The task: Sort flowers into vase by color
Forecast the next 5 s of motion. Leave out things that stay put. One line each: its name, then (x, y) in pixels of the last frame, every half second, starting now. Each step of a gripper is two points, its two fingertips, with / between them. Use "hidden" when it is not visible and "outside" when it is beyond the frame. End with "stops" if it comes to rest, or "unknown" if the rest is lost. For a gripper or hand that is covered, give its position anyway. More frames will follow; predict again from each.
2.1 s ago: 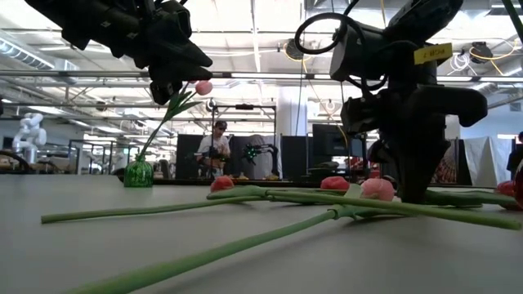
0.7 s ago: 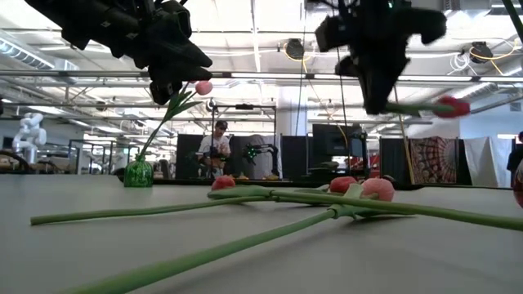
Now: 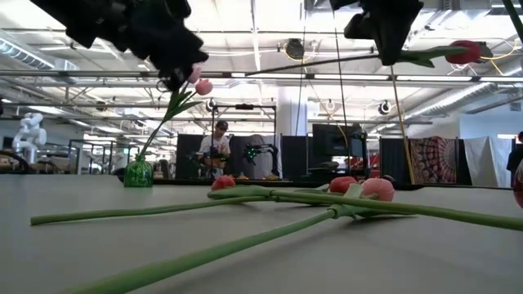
red tulip with green stem: (386, 57) (364, 56) (355, 64) (347, 72) (340, 75) (338, 74) (337, 73) (338, 71) (340, 69) (339, 68) (332, 68)
robot's left gripper: (206, 55)/(200, 43) (233, 33)/(230, 28) (257, 56)/(254, 52) (263, 66)/(261, 61) (261, 67)/(260, 63) (261, 68)/(260, 63) (261, 71)/(260, 67) (261, 69)/(260, 65) (267, 59)/(266, 55) (267, 60)/(266, 57) (263, 68)/(262, 64)
robot's right gripper: (392, 66)/(392, 66) (371, 64)/(370, 64) (357, 71)/(357, 71) (359, 81)/(358, 81) (351, 81)/(350, 81) (343, 80)/(343, 80) (345, 79)/(345, 79) (347, 78)/(347, 78) (348, 77)/(348, 77) (347, 77)/(347, 77) (339, 76)/(339, 76)

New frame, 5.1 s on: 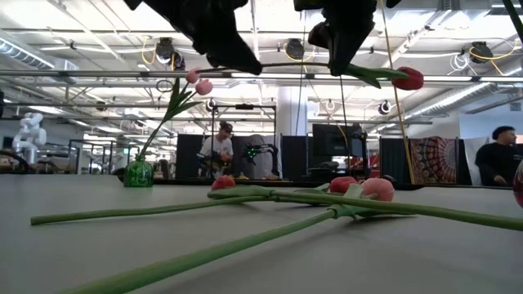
red tulip with green stem: (331, 68) (330, 66) (330, 66) (327, 68) (318, 67) (309, 57) hidden hidden hidden hidden hidden
robot's left gripper: (259, 73)/(259, 69) (252, 81)/(252, 78) (254, 79)/(253, 76) (253, 75)/(253, 75) (245, 84)/(245, 84) (246, 71)/(246, 71) outside outside outside outside outside
robot's right gripper: (337, 75)/(337, 75) (336, 75)/(336, 75) (336, 75)/(335, 75) (335, 75)/(334, 75) (335, 68)/(328, 71) (346, 4)/(339, 13) outside outside outside outside outside

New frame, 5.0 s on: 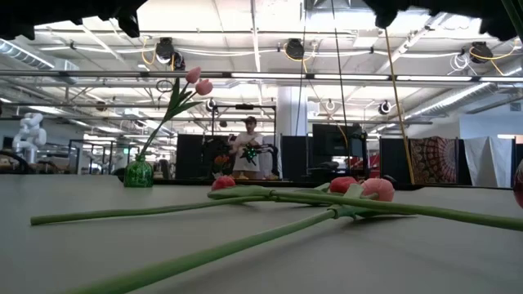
red tulip with green stem: hidden hidden hidden (195, 1) (198, 2) (204, 2) (250, 11) (250, 29) (255, 35) (260, 41) (258, 41)
robot's left gripper: outside outside (191, 5)/(191, 5) (198, 20)/(198, 20) (198, 21)/(197, 19) (197, 39)/(193, 31) (175, 48)/(170, 39) (190, 45)/(186, 36) (237, 28)/(234, 18) (266, 31)/(266, 21) (268, 28)/(267, 18)
robot's right gripper: outside outside outside outside outside outside outside outside (260, 1)/(260, 1) stops

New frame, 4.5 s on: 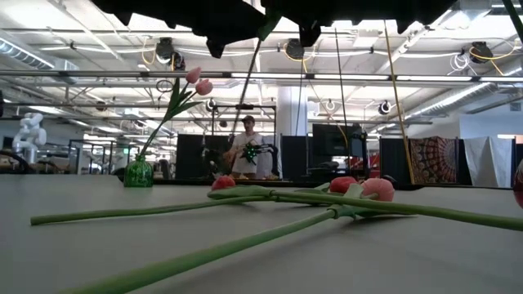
red tulip with green stem: (260, 41) (258, 41) (258, 41) (254, 43) (212, 27) (161, 19) (90, 16) (23, 16) hidden hidden hidden
robot's left gripper: (266, 31)/(266, 21) (268, 28)/(267, 18) (267, 23)/(267, 22) (266, 27)/(266, 27) (222, 14)/(222, 14) outside outside outside outside outside outside
robot's right gripper: (260, 0)/(260, 0) outside outside outside/(264, 8) outside/(299, 11) stops

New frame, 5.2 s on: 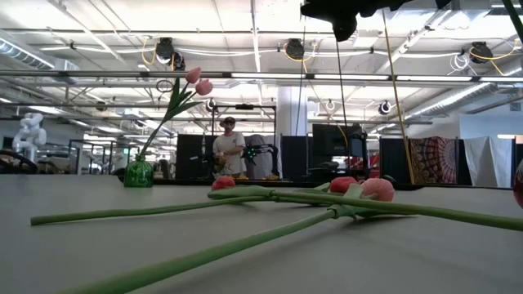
robot's left gripper: outside outside outside outside outside outside outside outside outside (234, 76)/(236, 78) (233, 100)/(235, 104)

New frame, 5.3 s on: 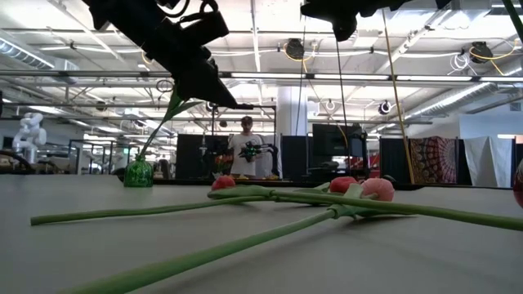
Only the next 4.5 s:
robot's left gripper: (234, 101)/(236, 105) (241, 104)/(246, 99) (241, 104)/(246, 98) (241, 105)/(246, 98) (248, 96)/(253, 90) stops
robot's right gripper: (304, 0)/(300, 11) outside/(300, 11) outside/(297, 0) outside/(298, 3) (313, 25)/(310, 36) (324, 34)/(315, 37) (327, 88)/(314, 87) (338, 136)/(323, 136) (335, 161)/(318, 162) (332, 189)/(315, 189)

